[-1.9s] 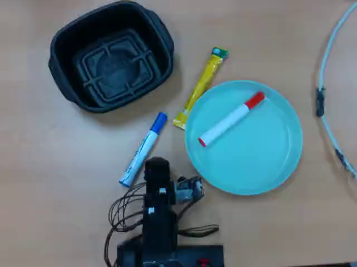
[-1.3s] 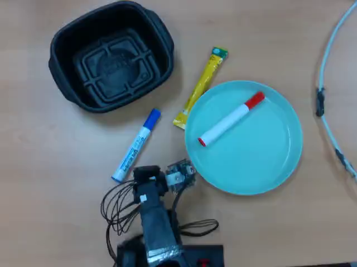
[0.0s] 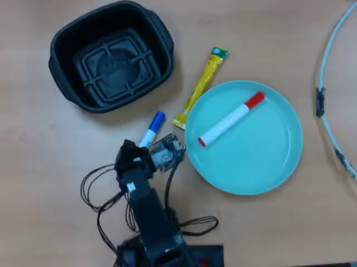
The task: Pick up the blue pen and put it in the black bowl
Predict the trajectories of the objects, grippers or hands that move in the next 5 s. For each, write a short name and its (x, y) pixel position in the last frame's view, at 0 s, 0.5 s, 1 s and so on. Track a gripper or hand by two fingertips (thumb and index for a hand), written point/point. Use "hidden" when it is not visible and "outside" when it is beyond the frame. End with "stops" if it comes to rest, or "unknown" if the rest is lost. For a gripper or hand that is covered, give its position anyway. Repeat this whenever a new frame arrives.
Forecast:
blue-capped marker pen: (141, 149) (138, 147) (137, 146) (137, 146) (140, 148) (138, 147) (138, 147) (141, 149) (140, 150) (138, 147) (129, 130)
gripper: (128, 148)/(128, 148) (127, 142)/(141, 149) (116, 137)/(144, 153) (116, 142)/(144, 158) (116, 145)/(141, 162) (124, 146)/(139, 158) (133, 156)/(135, 158) (133, 155)/(134, 157) (133, 152)/(133, 154) (134, 137)/(134, 139) (121, 106)/(121, 108)

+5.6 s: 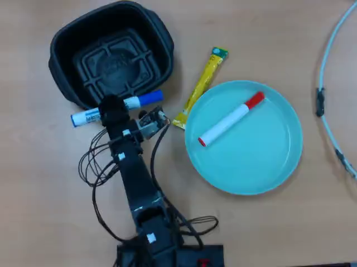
blue-capped marker pen: (117, 108) (112, 114) (107, 118) (107, 102) (107, 81) (108, 65) (117, 68) (114, 61) (109, 51) stops
gripper: (105, 96)/(105, 98) (101, 102)/(101, 104) (98, 114)/(99, 116) (77, 79)/(78, 82) (84, 61)/(85, 64) (98, 53)/(98, 55) (108, 57)/(108, 59) (108, 48)/(109, 62) (110, 48)/(111, 67) (124, 92)/(124, 111) (141, 123)/(141, 141)

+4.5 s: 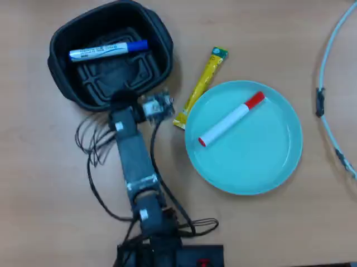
blue-capped marker pen: (109, 51) (109, 51) (109, 51) (109, 51) (109, 51) (109, 51) (60, 94) (90, 112) (170, 122) (223, 139) (234, 134)
black square bowl: (110, 56) (110, 56) (110, 56) (110, 56) (110, 56) (110, 56) (61, 102) (46, 116) stops
human hand: outside outside outside outside outside (62, 98)/(83, 85) (25, 101)/(58, 93) (82, 105)/(100, 96) (167, 115)/(190, 105) (221, 130)/(249, 130) (188, 120)/(221, 113)
gripper: (124, 92)/(124, 111) (141, 123)/(141, 141) (146, 148)/(148, 165) (152, 159)/(153, 175) stops

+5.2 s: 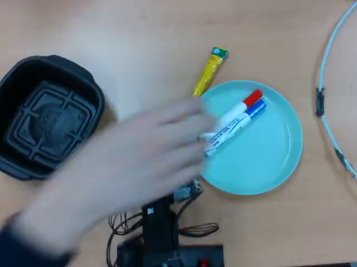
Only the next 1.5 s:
blue-capped marker pen: (234, 130) (238, 134) (240, 136) (236, 132)

